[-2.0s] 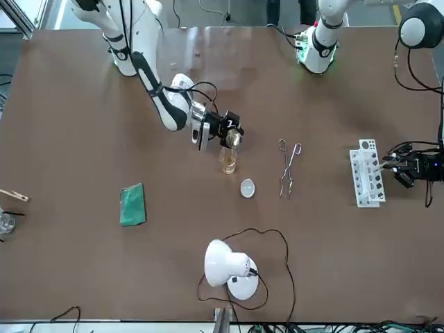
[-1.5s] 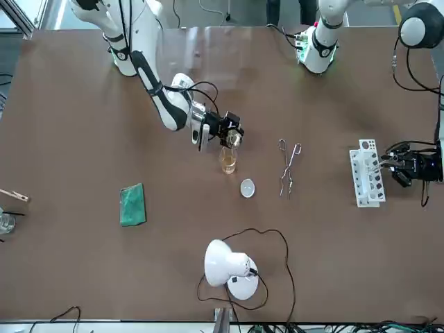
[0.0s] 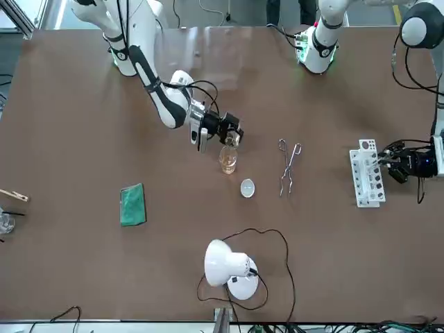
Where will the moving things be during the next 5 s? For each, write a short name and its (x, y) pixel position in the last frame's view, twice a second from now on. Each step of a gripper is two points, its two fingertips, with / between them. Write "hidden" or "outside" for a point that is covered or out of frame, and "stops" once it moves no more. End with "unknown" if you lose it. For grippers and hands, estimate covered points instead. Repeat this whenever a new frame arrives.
left gripper: (242, 135)/(234, 146) (242, 135)/(234, 145) (242, 135)/(235, 144) (241, 136)/(235, 143) (241, 136)/(236, 142) (241, 136)/(236, 141) (241, 136)/(236, 140) (240, 137)/(237, 137) stops
right gripper: (378, 155)/(378, 163) (377, 155)/(377, 163) (377, 155)/(377, 163) (377, 155)/(377, 163) (375, 156)/(375, 163) (373, 157)/(374, 164) (371, 158)/(373, 166) (370, 160)/(371, 166) stops

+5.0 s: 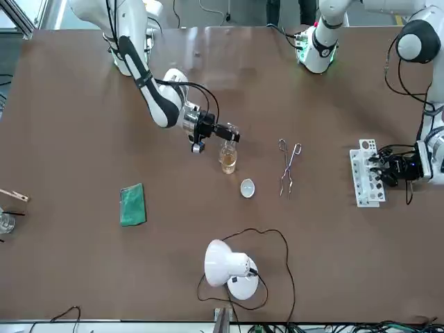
small clear glass beaker: (231, 135) (230, 135) (226, 141) (219, 146) (201, 151) (178, 155) (146, 151) (114, 146) (106, 150) (108, 146) (111, 146)
left gripper: (239, 138)/(237, 136) (239, 136)/(235, 137) (236, 136)/(229, 145) (229, 140)/(218, 156) (210, 146)/(200, 164) (188, 151)/(180, 169) (156, 148)/(149, 164) (125, 144)/(120, 158) (116, 147)/(112, 161) (118, 144)/(115, 157) (121, 143)/(118, 155)
right gripper: (368, 160)/(370, 169) (374, 151)/(376, 178) (389, 144)/(392, 172) (403, 139)/(406, 169) (397, 144)/(399, 177) (377, 153)/(379, 187) (366, 145)/(371, 181) (359, 141)/(372, 173) (355, 144)/(375, 169) (369, 147)/(396, 167) (376, 149)/(408, 161)

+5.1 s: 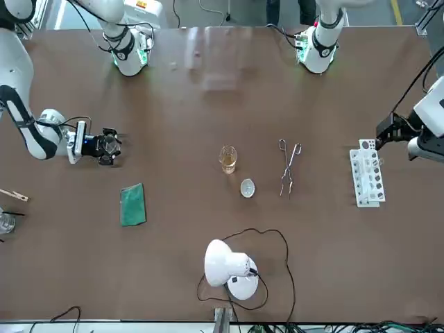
right gripper: (377, 149)/(409, 160) (381, 142)/(416, 148) (387, 137)/(423, 144) (386, 132)/(421, 137) (388, 132)/(424, 137) (388, 133)/(423, 136) (387, 135)/(421, 137) (387, 135)/(421, 137) stops

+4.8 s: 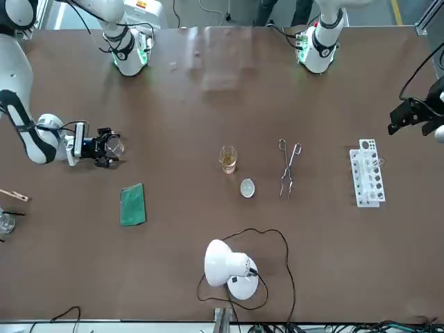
left gripper: (124, 137)/(123, 161) (121, 136)/(120, 161) (120, 134)/(119, 158) (118, 131)/(117, 155) (112, 129)/(112, 155) (107, 126)/(108, 155) (105, 130)/(104, 162) (104, 132)/(100, 163) (101, 132)/(90, 157) (101, 138)/(83, 153) (101, 137)/(77, 149)

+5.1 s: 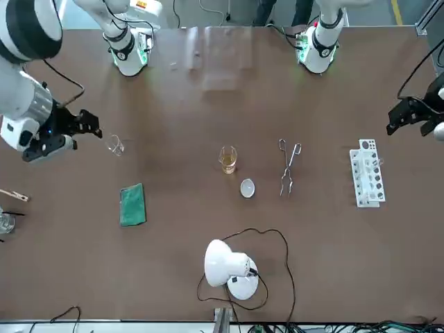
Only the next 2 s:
left gripper: (101, 137)/(76, 148) (76, 114)/(46, 126) (68, 114)/(37, 124) (60, 113)/(28, 122) (54, 113)/(21, 121)

